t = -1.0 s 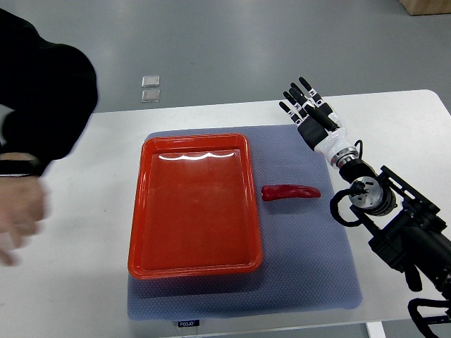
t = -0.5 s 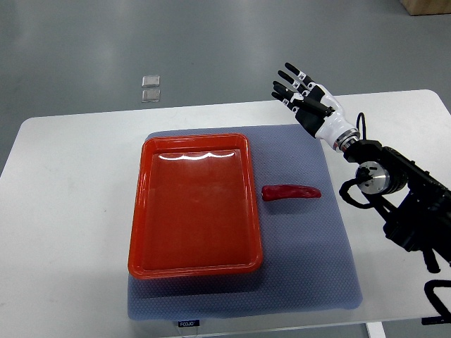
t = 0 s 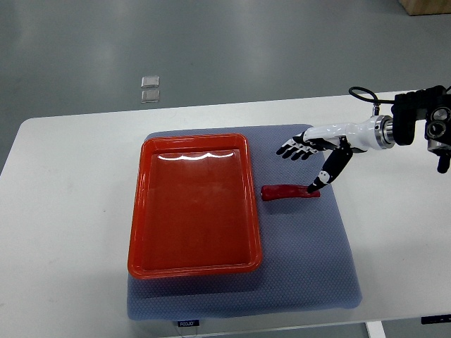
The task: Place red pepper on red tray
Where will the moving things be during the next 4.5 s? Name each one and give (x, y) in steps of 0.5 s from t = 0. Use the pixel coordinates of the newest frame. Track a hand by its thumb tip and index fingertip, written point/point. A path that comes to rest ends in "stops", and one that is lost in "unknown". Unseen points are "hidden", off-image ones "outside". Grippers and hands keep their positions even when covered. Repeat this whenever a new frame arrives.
red pepper: (290, 192) (290, 192) (290, 192) (291, 193) (283, 193) (240, 173) (206, 161) (209, 179) (213, 187) (216, 189)
right robot hand: (309, 190)/(278, 153) (298, 193)/(273, 151) (287, 204)/(266, 165) (282, 206)/(265, 179) (271, 202)/(259, 188) (229, 183)/(216, 169) (195, 171)/(182, 157) (197, 189)/(184, 173) (195, 186)/(179, 156) (177, 139)/(168, 94)

